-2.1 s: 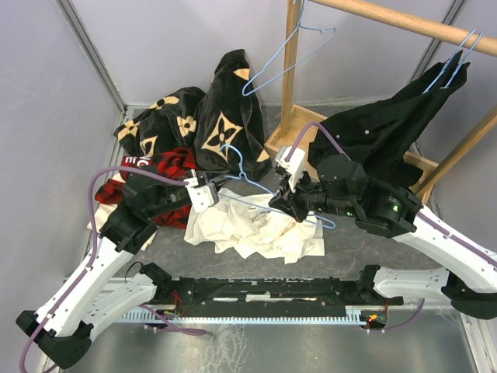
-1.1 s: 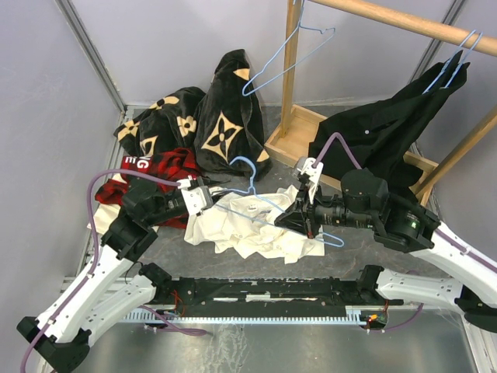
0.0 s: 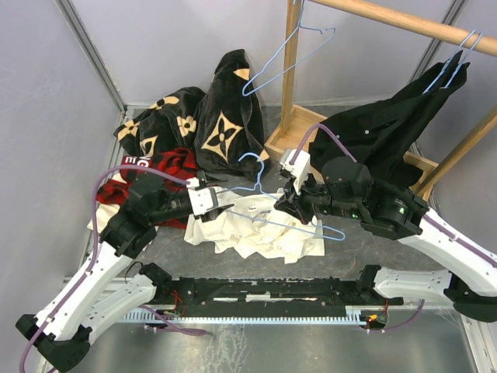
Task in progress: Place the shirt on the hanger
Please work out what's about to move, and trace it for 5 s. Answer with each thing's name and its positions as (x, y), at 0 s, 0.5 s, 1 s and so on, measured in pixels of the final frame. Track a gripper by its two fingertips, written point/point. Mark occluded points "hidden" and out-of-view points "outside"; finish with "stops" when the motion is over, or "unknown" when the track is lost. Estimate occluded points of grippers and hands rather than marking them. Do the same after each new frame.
light blue wire hanger: (267, 204) (286, 200) (305, 196) (312, 196) (323, 196) (325, 198) (325, 199) (327, 199) (328, 198) (330, 199) (325, 206)
robot's left gripper: (228, 181)/(234, 203) (214, 180)/(232, 200) (198, 184)/(223, 189) (198, 190)/(222, 187) (217, 214)/(241, 213) (221, 214)/(237, 212) (218, 214)/(235, 211) (222, 212)/(241, 208) (221, 209)/(227, 208) (226, 208)/(226, 208) (236, 166)/(236, 166)
robot's right gripper: (276, 204)/(276, 204) (297, 201)/(297, 201) (311, 199)/(311, 199) (318, 199)/(318, 199) (329, 198)/(329, 198) (329, 200)/(329, 200) (328, 201)/(328, 201) (331, 201)/(331, 201) (333, 200)/(333, 200) (341, 199)/(341, 199) (331, 220)/(331, 220)

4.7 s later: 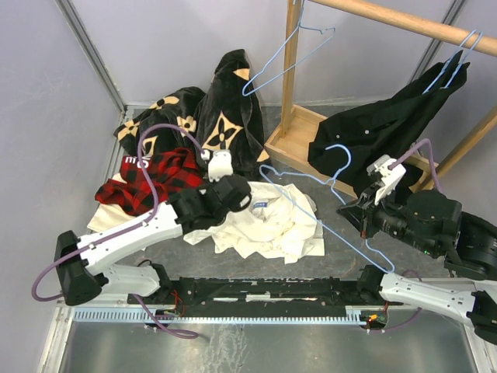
light blue wire hanger: (328, 204) (323, 207) (316, 211) (297, 202) (281, 180) (284, 161) (296, 172) (290, 176) (283, 180) (276, 183) (278, 178)
white button-up shirt: (256, 221) (257, 219) (257, 217) (257, 214) (255, 206) (252, 201) (257, 206) (256, 208) (255, 210) (255, 211) (253, 207)
robot's left gripper: (229, 193)/(229, 193) (240, 168)/(240, 168) (241, 178)/(241, 178) (246, 176)/(246, 176) (244, 153)/(244, 153) (263, 137)/(263, 137) (270, 159)/(270, 159) (249, 171)/(249, 171) (249, 168)/(249, 168) (253, 159)/(258, 161) (226, 147)/(254, 165)
robot's right gripper: (337, 207)/(337, 207) (326, 220)/(326, 220) (331, 213)/(331, 213) (295, 215)/(295, 215) (277, 183)/(277, 183) (284, 156)/(284, 156) (297, 181)/(297, 181) (288, 205)/(288, 205) (271, 186)/(271, 186) (268, 180)/(268, 180) (267, 172)/(267, 172)

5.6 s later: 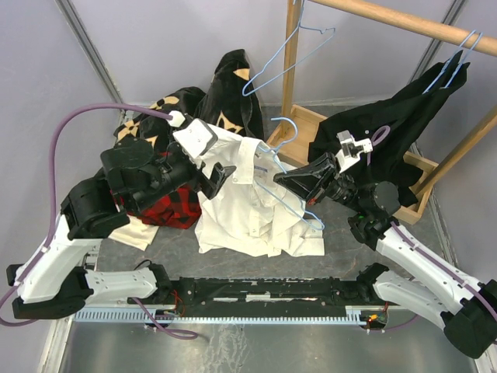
light blue wire hanger: (280, 174) (278, 181) (277, 188) (274, 192) (269, 192) (264, 193) (256, 177) (250, 171) (245, 165) stops
white button-up shirt: (250, 198) (251, 204) (251, 209) (249, 215) (244, 219) (238, 224) (237, 223) stops
robot's left gripper: (209, 137)/(235, 166) (221, 138)/(239, 169) (214, 146)/(228, 174) (223, 156)/(233, 180) (246, 182)/(247, 188) (237, 193)/(237, 193) (230, 187)/(230, 187) (227, 182)/(227, 182) stops
robot's right gripper: (275, 176)/(275, 176) (277, 185)/(277, 185) (276, 194)/(276, 194) (275, 200)/(275, 200) (275, 204)/(275, 204) (292, 185)/(296, 173) (326, 193)/(341, 186) (325, 205)/(340, 203) (304, 202)/(316, 203) (271, 208)/(285, 208) (261, 201)/(273, 205)

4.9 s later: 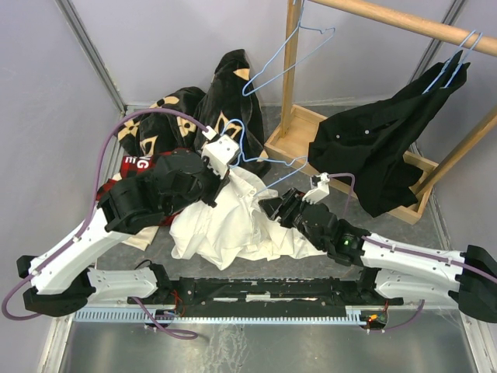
light blue wire hanger: (249, 166) (244, 163) (243, 164) (244, 165) (249, 164) (255, 174) (260, 176) (256, 180) (267, 196) stops
white button-up shirt: (237, 220) (235, 220) (239, 217) (246, 214) (251, 211) (250, 220) (252, 223) (245, 226) (247, 232) stops
robot's left gripper: (228, 178)/(228, 178) (223, 178)/(223, 178) (218, 184)/(218, 184) (222, 184)/(222, 184) (227, 186)/(227, 186) (224, 191)/(224, 191) (232, 193)/(232, 193) (226, 193)/(226, 193) (239, 207)/(239, 207) stops
robot's right gripper: (261, 201)/(273, 205) (256, 201)/(256, 201) (275, 176)/(275, 176) (283, 163)/(283, 163) (294, 158)/(294, 158) (311, 190)/(323, 183) (328, 197)/(343, 188) (324, 193)/(339, 184) (301, 196)/(306, 175) (282, 202)/(283, 182) (280, 198)/(280, 198)

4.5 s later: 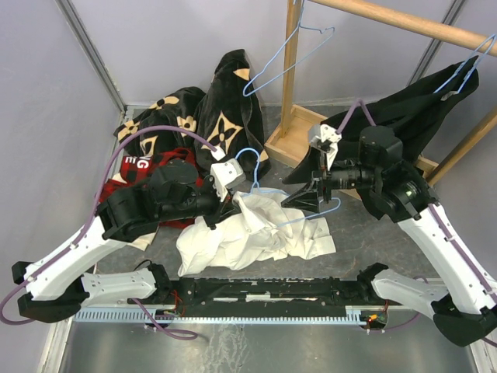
light blue wire hanger: (271, 199) (269, 199) (267, 202) (265, 204) (263, 205) (250, 180) (240, 166) (237, 162) stops
white button-up shirt: (248, 234) (247, 234) (245, 233) (243, 235) (242, 236) (240, 229) (238, 223) stops
robot's left gripper: (242, 208)/(242, 208) (242, 208)/(242, 208) (240, 208)/(240, 208) (244, 207)/(245, 209) (246, 209)/(246, 209) (235, 189)/(235, 189) (227, 177)/(227, 177) stops
robot's right gripper: (282, 202)/(283, 182) (279, 198)/(279, 198) (274, 206)/(274, 206) (269, 212)/(269, 212) (270, 210)/(270, 210) (308, 188)/(322, 176) (315, 197)/(334, 193) (297, 201)/(316, 205) (280, 203)/(297, 207) (274, 190)/(291, 196) (262, 178)/(275, 185)

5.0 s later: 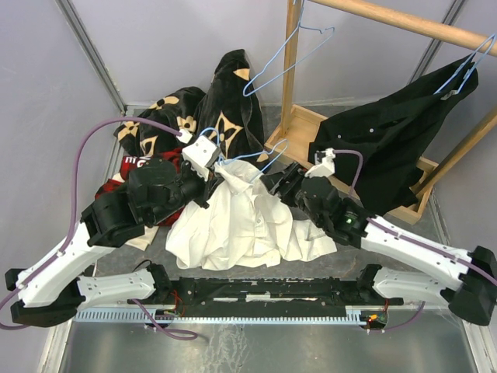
light blue wire hanger: (236, 161) (235, 163) (234, 165) (235, 164) (236, 162) (240, 158) (246, 154) (251, 156) (254, 161) (254, 166) (245, 165)
white button-up shirt: (236, 220) (237, 219) (239, 218) (244, 213) (250, 208) (258, 201) (263, 194) (265, 195) (266, 199) (264, 204) (257, 208)
robot's left gripper: (224, 175)/(224, 175) (222, 177)/(222, 177) (221, 183)/(221, 183) (221, 182)/(221, 182) (224, 181)/(224, 181) (228, 179)/(228, 179) (231, 178)/(231, 178) (234, 178)/(234, 178) (233, 182)/(233, 182) (234, 188)/(234, 188) (232, 184)/(232, 184)
robot's right gripper: (263, 178)/(277, 185) (265, 180)/(265, 180) (278, 161)/(278, 161) (288, 143)/(288, 143) (297, 138)/(297, 138) (306, 125)/(306, 125) (313, 114)/(313, 114) (320, 114)/(320, 114) (321, 125)/(321, 125) (314, 133)/(314, 133) (282, 149)/(282, 149)

